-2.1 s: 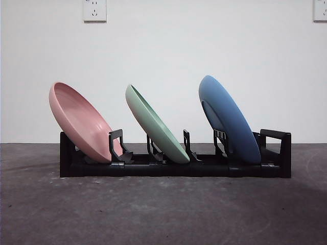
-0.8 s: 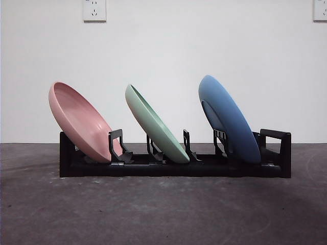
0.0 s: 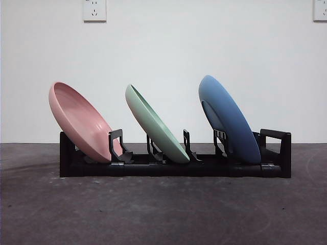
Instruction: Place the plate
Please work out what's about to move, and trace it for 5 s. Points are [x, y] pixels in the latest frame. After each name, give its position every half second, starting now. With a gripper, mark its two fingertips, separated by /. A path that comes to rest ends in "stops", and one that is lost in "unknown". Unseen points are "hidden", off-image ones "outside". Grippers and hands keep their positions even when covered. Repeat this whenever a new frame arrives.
blue plate: [230, 120] [230, 120] [230, 120] [230, 120] [230, 120] [223, 96] [228, 23] [234, 35] [212, 104] [180, 171] [170, 188]
right gripper: outside [294, 29]/[325, 51] [255, 42]/[282, 59] [206, 62]/[229, 75] [200, 81]/[208, 84] [198, 61]/[202, 62] outside [206, 1]/[210, 0] [180, 94]/[185, 90] [150, 184]/[154, 178] [143, 211]/[149, 202]

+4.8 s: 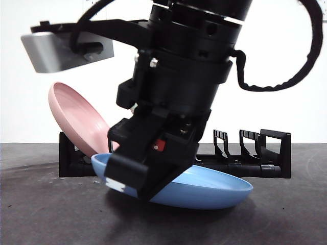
blue plate: [172, 181] [167, 198] stops
pink plate: [86, 122] [86, 122] [86, 122] [86, 122] [86, 122] [86, 122] [82, 115] [69, 83] [55, 60] [26, 47] [30, 66]
left gripper: outside outside outside [7, 28]/[15, 23] [37, 56]/[65, 54] [41, 86]/[70, 88] [52, 81]/[60, 82] [39, 52]/[42, 52] [30, 34]/[34, 35] outside outside
right gripper: [144, 200]/[149, 193] [142, 226]/[149, 214] [113, 63]/[138, 67] [262, 39]/[280, 46] [296, 38]/[314, 43] [301, 38]/[320, 43] stops

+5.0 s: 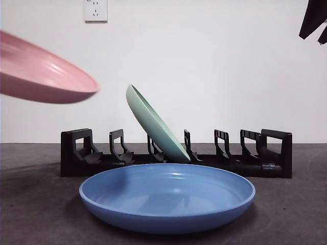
pink plate: [28, 65] [66, 85] [90, 121] [123, 154] [151, 172] [164, 180] [164, 188] stops
left gripper: outside outside [9, 107]/[18, 105] [47, 137]/[54, 136] [76, 152]/[82, 151] [79, 157]/[92, 154] [39, 140]/[85, 130] outside outside outside outside
right gripper: [302, 38]/[321, 44] [301, 38]/[320, 43] [297, 37]/[315, 43] [298, 38]/[316, 43] [295, 37]/[313, 43] [295, 37]/[313, 43] [295, 37]/[313, 43] [257, 29]/[276, 42] [162, 49]/[180, 61] [122, 71]/[141, 82] [122, 91]/[135, 93]

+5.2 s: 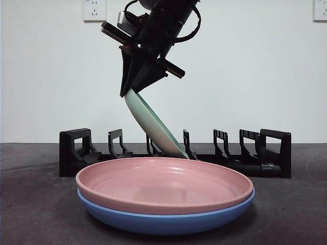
green plate: [156, 126] [149, 93] [147, 38] [187, 40] [217, 60] [180, 118] [166, 159] [166, 176] [166, 182] stops
right gripper: [122, 96]/[131, 94] [121, 59]/[128, 58] outside [164, 6]/[169, 5] [205, 43]/[209, 38] [180, 121]/[183, 113] [165, 173]/[168, 160] [167, 200]/[170, 180] [202, 66]/[213, 60] [276, 42]/[283, 42] [287, 42]/[290, 42]

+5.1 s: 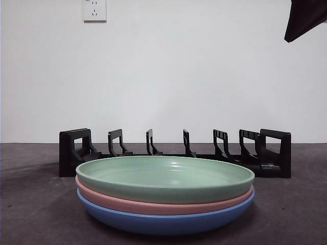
right gripper: [287, 41]/[290, 41] [282, 35]/[284, 35] [281, 32]/[283, 32] [283, 24]/[285, 24] [287, 12]/[289, 12] outside outside outside outside outside outside

